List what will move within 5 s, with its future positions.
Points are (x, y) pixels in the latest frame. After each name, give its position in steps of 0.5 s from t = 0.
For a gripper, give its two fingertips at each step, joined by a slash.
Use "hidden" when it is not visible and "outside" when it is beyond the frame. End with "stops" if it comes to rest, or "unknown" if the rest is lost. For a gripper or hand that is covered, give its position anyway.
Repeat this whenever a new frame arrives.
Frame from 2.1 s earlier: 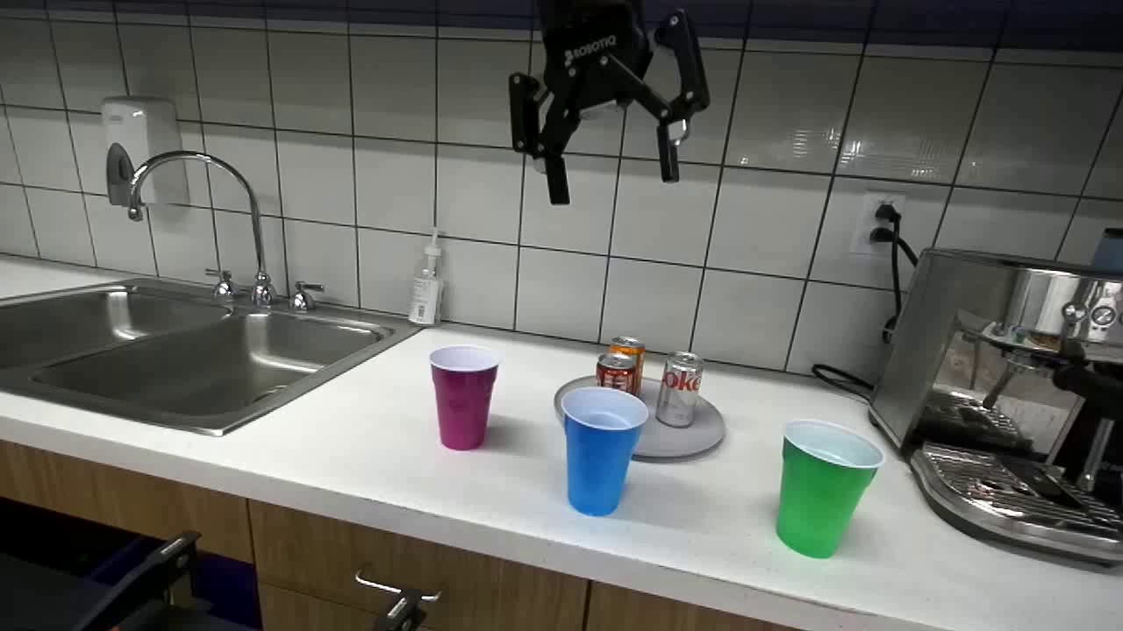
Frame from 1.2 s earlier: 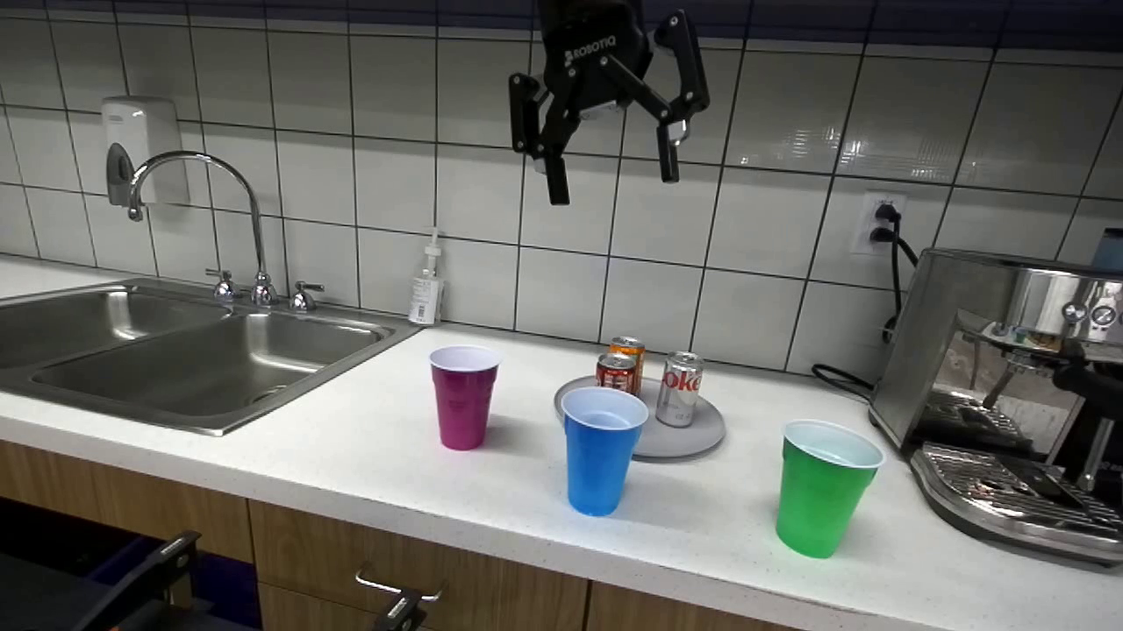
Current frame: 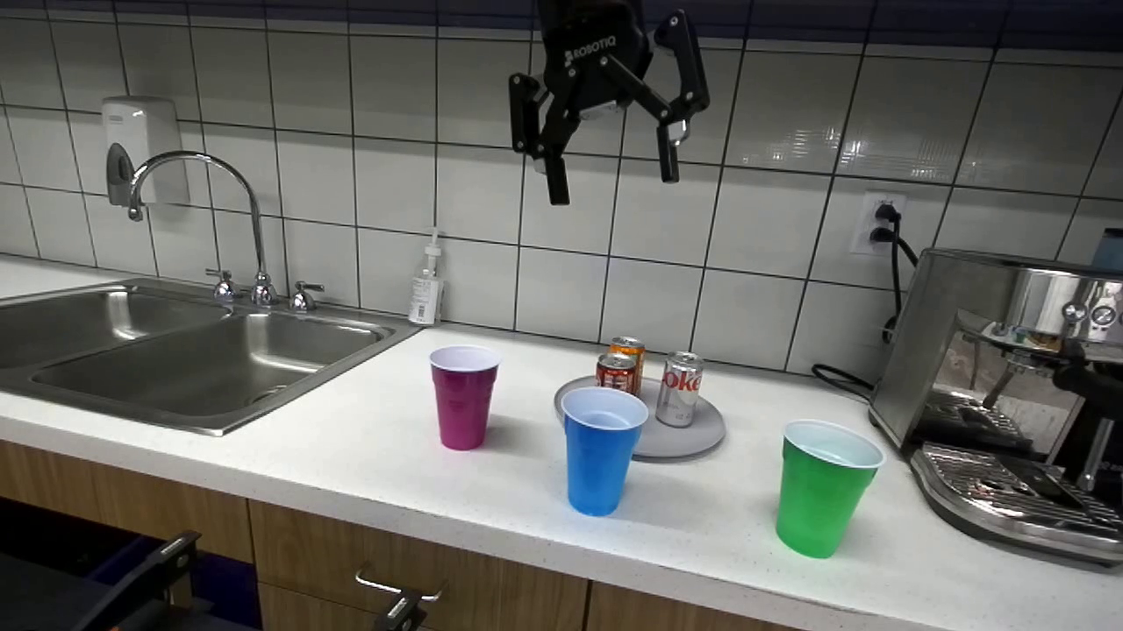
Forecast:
gripper: (670, 183)/(566, 205) (670, 183)/(566, 205) (670, 183)/(566, 205) (670, 183)/(566, 205) (653, 218)/(559, 228) (642, 266)/(560, 267) (646, 307)/(574, 303) (656, 327)/(589, 323) (642, 336)/(580, 333) (622, 351)/(569, 346) (615, 364)/(571, 353)

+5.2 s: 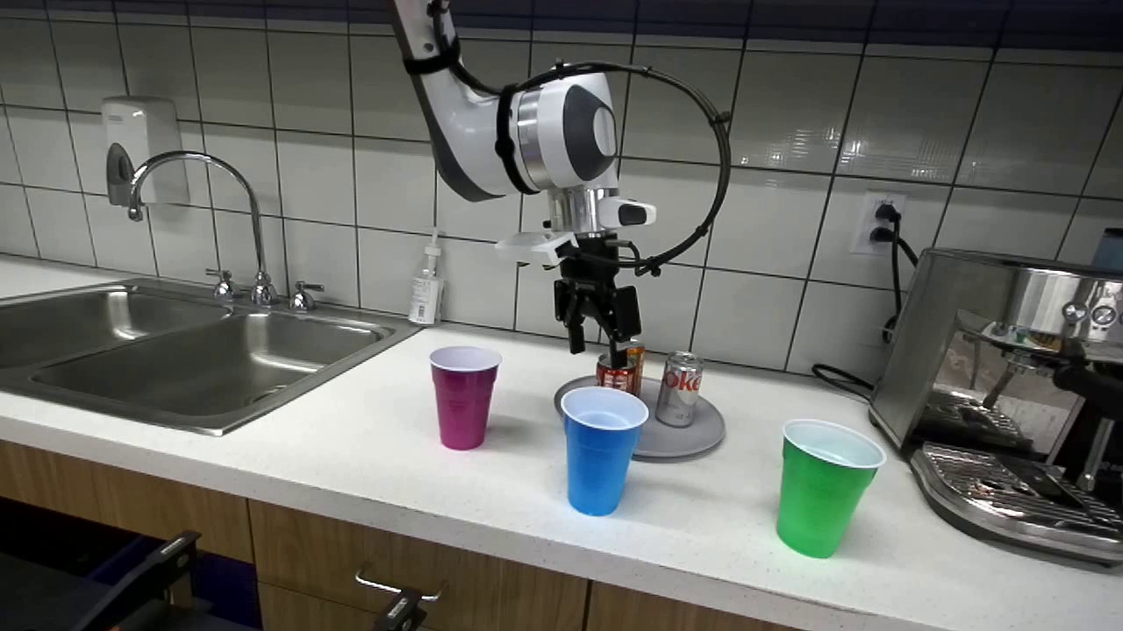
red soda can: (614, 387) (614, 387) (614, 387) (614, 387) (613, 387) (609, 385) (593, 377) (560, 364) (528, 352) (498, 351) (490, 354)
gripper: (620, 368)/(578, 355) (622, 374)/(584, 359) (625, 377)/(590, 362) (630, 378)/(597, 362) (631, 385)/(607, 374) (630, 384)/(607, 373) (613, 373)/(591, 363) (580, 352)/(558, 343) (546, 344)/(524, 336) (514, 340)/(492, 333) (505, 344)/(483, 337)

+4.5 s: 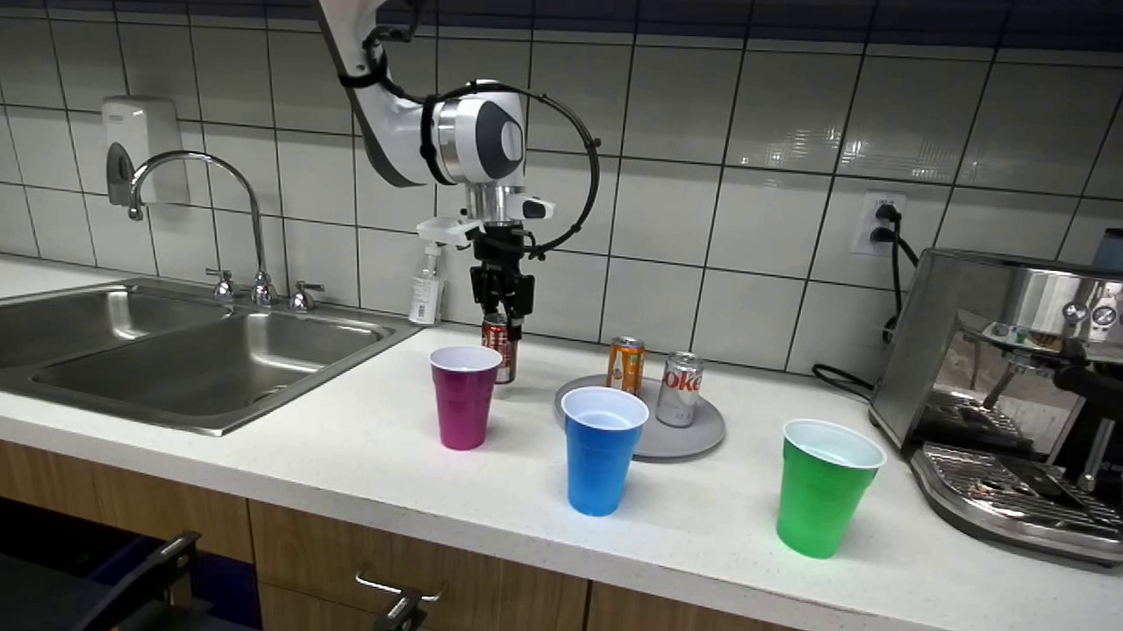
gripper: (516, 340)/(493, 333) (505, 344)/(483, 336) (504, 349)/(481, 342) (512, 339)/(480, 329) (541, 334)/(509, 324) (574, 331)/(541, 320) (575, 331)/(542, 320) (575, 335)/(543, 324) (587, 340)/(555, 328) (610, 345)/(577, 332) (627, 352)/(594, 339)

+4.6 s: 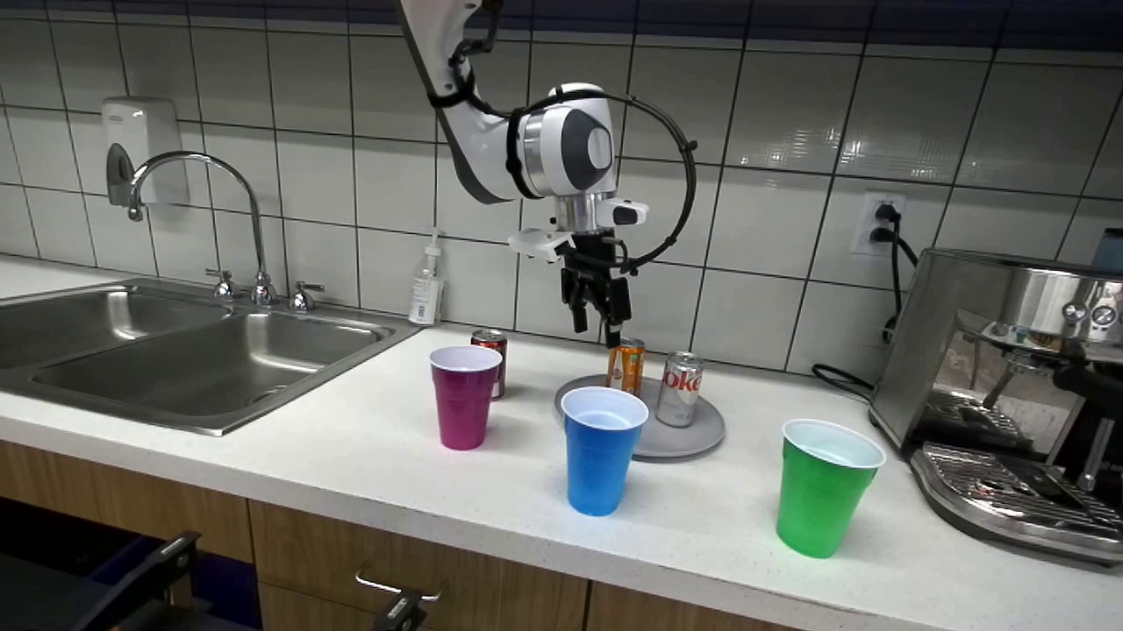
orange soda can: (625, 370) (625, 370) (625, 370) (625, 369) (624, 367) (620, 362) (611, 354) (594, 344) (574, 340) (563, 340) (561, 342)
gripper: (614, 347)/(581, 334) (629, 353)/(596, 340) (636, 358)/(604, 346) (642, 361)/(616, 351) (642, 361)/(621, 353) (641, 356)/(620, 348) (631, 344)/(610, 336) (609, 331)/(589, 323) (585, 325)/(565, 318) (576, 334)/(556, 326) (581, 329)/(553, 318)

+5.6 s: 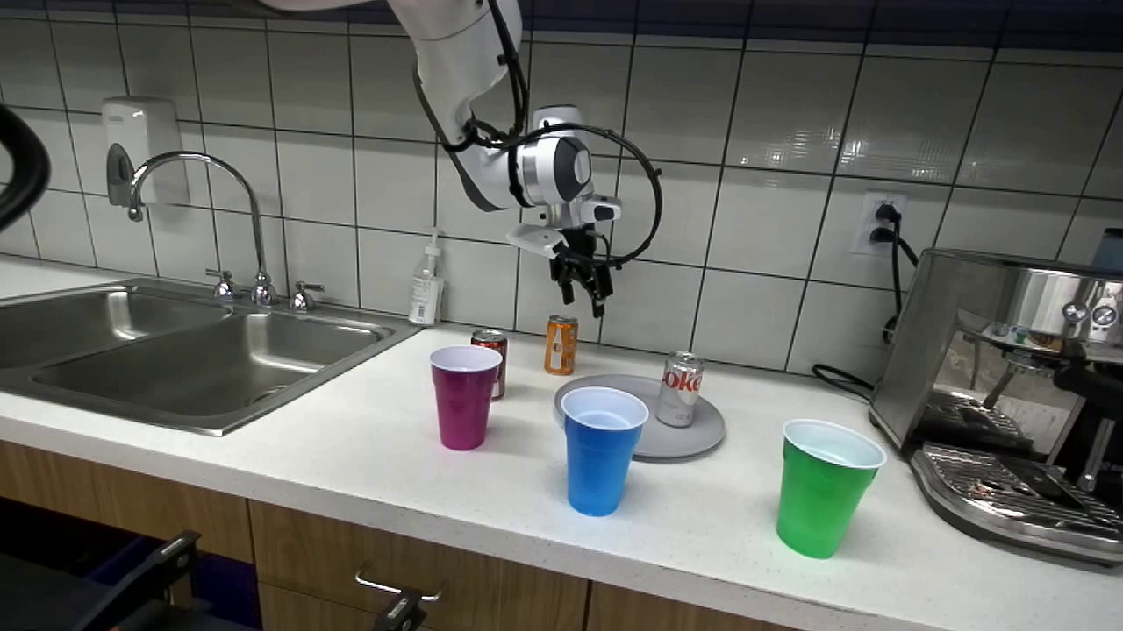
silver Diet Coke can: (679, 389) (679, 389) (679, 389) (679, 389) (679, 389) (679, 389) (680, 390) (684, 395) (681, 390) (685, 370) (709, 352)
gripper: (600, 316)/(570, 305) (637, 318)/(606, 307) (666, 326)/(634, 314) (687, 338)/(653, 326) (708, 355)/(673, 341) (712, 374)/(677, 358) (708, 382)/(674, 365) (701, 386)/(679, 374) (695, 381)/(673, 369) (697, 360)/(675, 349) (722, 341)/(699, 329)

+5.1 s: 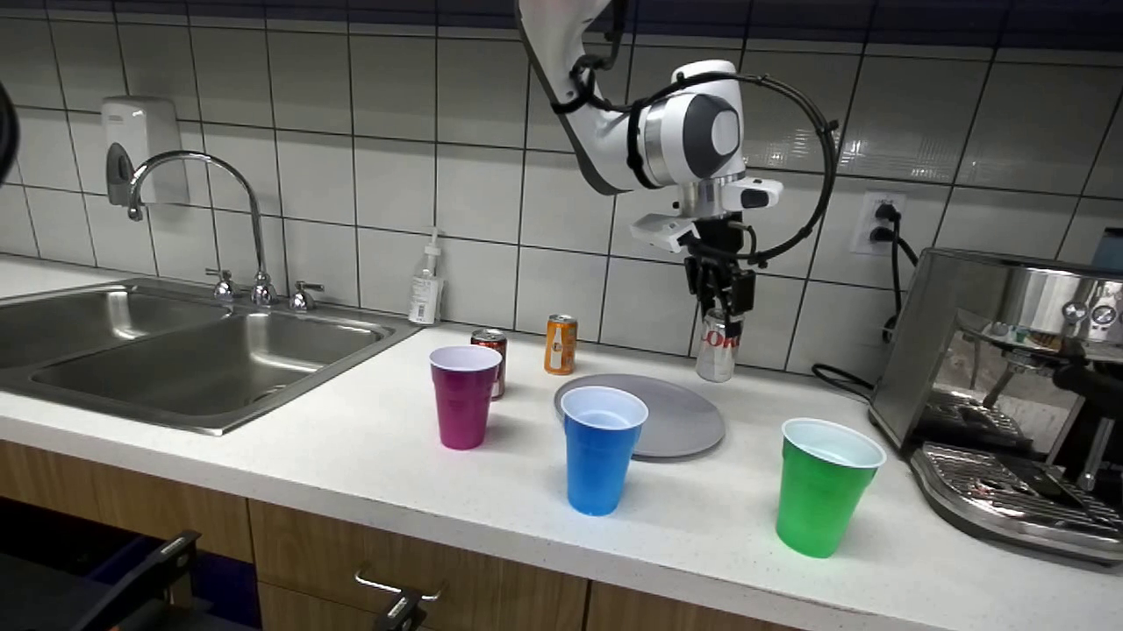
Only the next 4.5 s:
silver Diet Coke can: (718, 347) (744, 350) (749, 360) (748, 370) (744, 376) (740, 381) stops
gripper: (733, 337)/(710, 326) (764, 341)/(738, 329) (769, 352)/(744, 341) (769, 364)/(744, 353) (763, 367)/(739, 356) (760, 368)/(734, 357) (769, 353)/(731, 338) (771, 344)/(729, 331) (767, 341)/(722, 330) (757, 339)/(711, 330)

